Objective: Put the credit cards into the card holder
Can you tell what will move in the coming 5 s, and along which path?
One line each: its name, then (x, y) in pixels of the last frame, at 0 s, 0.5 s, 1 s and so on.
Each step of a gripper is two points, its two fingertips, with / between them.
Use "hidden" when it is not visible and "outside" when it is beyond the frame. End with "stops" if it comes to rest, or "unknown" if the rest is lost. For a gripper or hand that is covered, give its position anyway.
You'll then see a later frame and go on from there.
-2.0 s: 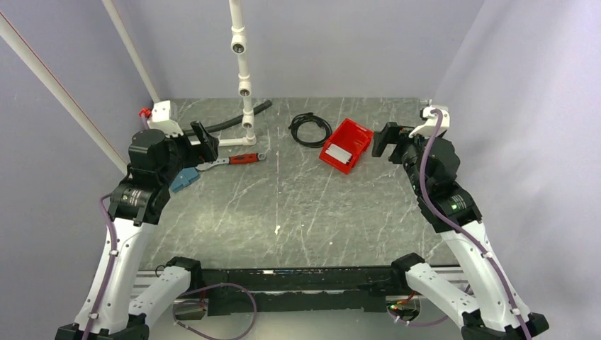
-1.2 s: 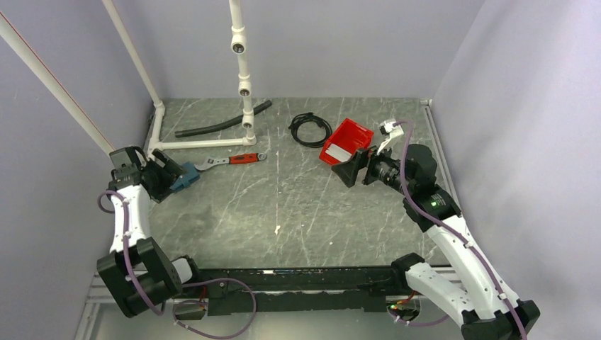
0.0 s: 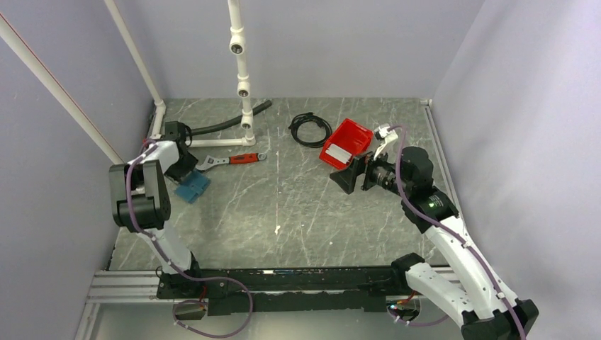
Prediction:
blue card holder: (193, 187) (229, 212) (236, 216) (248, 216) (253, 215) (253, 215) (254, 213) stops
robot's left gripper: (180, 182)/(190, 171) (222, 214)/(237, 197) (222, 223)/(238, 207) (243, 227)/(256, 212) (226, 230)/(243, 211) (236, 226)/(248, 212) (245, 218)/(246, 216) (247, 213)/(250, 208) (249, 211)/(253, 206) (249, 208)/(249, 208) (249, 209)/(249, 209)
robot's right gripper: (332, 174)/(352, 164) (304, 204)/(324, 201) (270, 222)/(281, 224) (269, 216)/(280, 216) (260, 209)/(267, 206) (262, 209)/(262, 209) (261, 208)/(264, 208) (260, 210)/(267, 207) (262, 211)/(265, 211) (259, 212)/(270, 205) (257, 206)/(262, 204)

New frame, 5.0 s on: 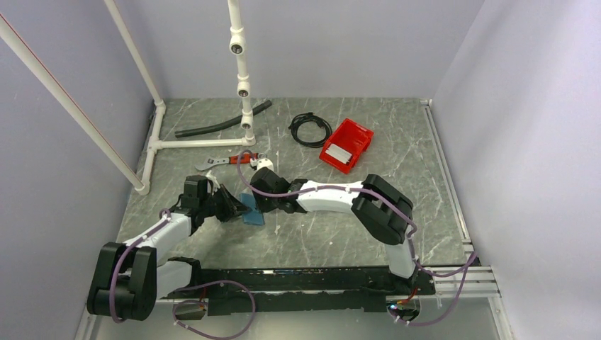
robot's right gripper: (257, 206)/(262, 204) (252, 206)/(263, 202) (253, 208)/(257, 207) (276, 214)/(276, 214) (262, 218)/(269, 205) (266, 225)/(267, 209) (263, 221)/(263, 207) (260, 212)/(260, 212) (277, 201)/(286, 192) (271, 202)/(286, 201) (275, 207)/(275, 207)

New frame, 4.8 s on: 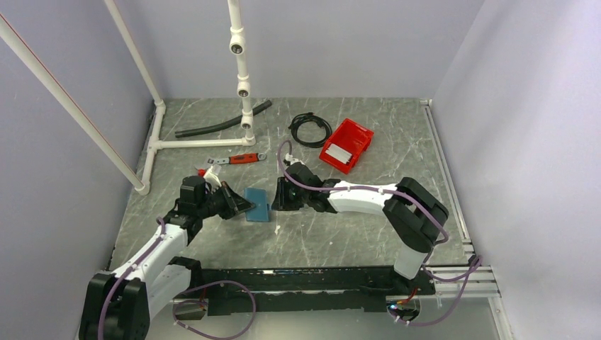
blue card holder: (257, 205) (263, 211) (258, 212) (266, 215) (282, 213) (278, 215) (277, 219) stops
robot's left gripper: (253, 205)/(253, 205) (238, 218)/(255, 207) (247, 206)/(261, 200) (245, 208)/(262, 202) (254, 212)/(268, 206) (259, 215)/(259, 215) (258, 216)/(258, 216) (257, 218)/(257, 218) (257, 219)/(257, 219) (258, 219)/(258, 219) (262, 221)/(262, 221)
robot's right gripper: (273, 206)/(277, 206) (276, 211)/(276, 211) (268, 206)/(268, 206) (296, 211)/(296, 211) (307, 208)/(308, 208) (300, 206)/(311, 202) (282, 206)/(291, 202) (292, 210)/(303, 206) (294, 207)/(302, 206) (289, 209)/(290, 209) (279, 216)/(279, 216)

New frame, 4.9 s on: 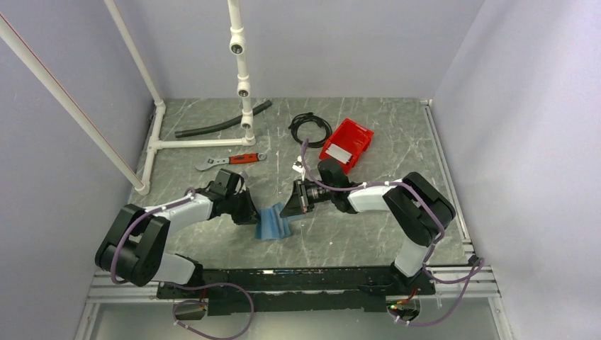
blue card holder: (274, 223) (272, 222) (282, 223) (278, 225) (274, 226) (274, 227) (278, 225) (275, 226) (271, 226) (267, 227) (260, 228)
robot's left gripper: (262, 221)/(262, 221) (262, 221)/(262, 221) (251, 221)/(265, 214) (253, 220)/(273, 212) (260, 222)/(281, 216) (262, 224)/(282, 219) (264, 220)/(274, 217) (264, 221)/(274, 218) (265, 221)/(273, 219) (262, 221)/(265, 219) (253, 221)/(255, 220)
robot's right gripper: (280, 215)/(280, 215) (279, 213)/(279, 213) (292, 216)/(292, 216) (289, 219)/(289, 219) (285, 216)/(285, 216) (284, 217)/(284, 217) (286, 216)/(286, 216) (276, 224)/(285, 218) (274, 227)/(284, 222) (280, 222)/(280, 222) (290, 216)/(290, 216)

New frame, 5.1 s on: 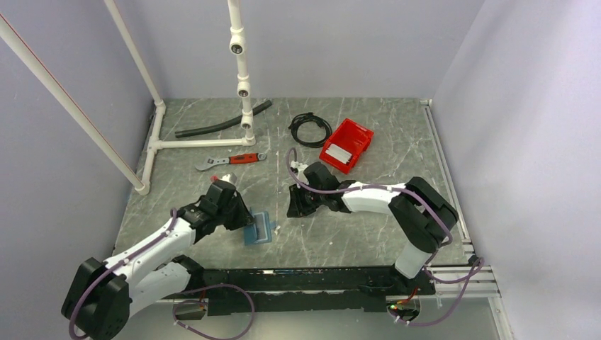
blue card holder: (258, 228) (273, 223) (273, 222) (270, 225) (269, 226) (268, 226) (267, 226) (266, 228) (268, 227) (271, 225) (274, 222)
robot's left gripper: (252, 221)/(254, 220) (264, 215)/(265, 214) (255, 219)/(256, 218) (250, 224)/(251, 223) (248, 225)/(249, 224) (244, 228)/(250, 223) (240, 227)/(250, 220) (244, 231)/(246, 229) (236, 231)/(250, 222) (256, 220)/(256, 220) (249, 230)/(249, 230)
robot's right gripper: (288, 215)/(291, 214) (281, 214)/(291, 210) (284, 217)/(288, 216) (283, 217)/(288, 215) (269, 216)/(276, 210) (281, 218)/(282, 218) (280, 219)/(284, 216) (267, 220)/(267, 219) (264, 227)/(264, 227) (266, 225)/(268, 224) (278, 222)/(283, 220)

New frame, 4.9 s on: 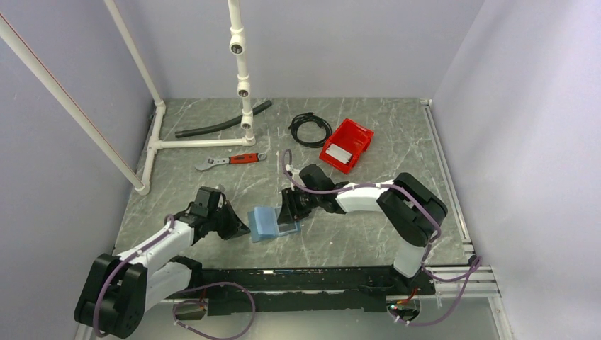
robot's left gripper: (249, 230)/(249, 230) (261, 198)/(264, 195) (273, 210)/(273, 210) (258, 225)/(258, 225) (247, 218)/(254, 215) (255, 208)/(263, 204) (261, 206)/(269, 201) (245, 192)/(266, 185) (241, 184)/(264, 185) (242, 185)/(265, 188) (242, 188)/(264, 191)
robot's right gripper: (278, 222)/(283, 220) (282, 223)/(283, 223) (283, 223)/(283, 223) (280, 224)/(280, 224) (263, 225)/(264, 224) (267, 219)/(269, 218) (271, 216)/(273, 215) (292, 189)/(311, 181) (332, 149)/(349, 133) (332, 147)/(344, 132) (331, 154)/(343, 140)

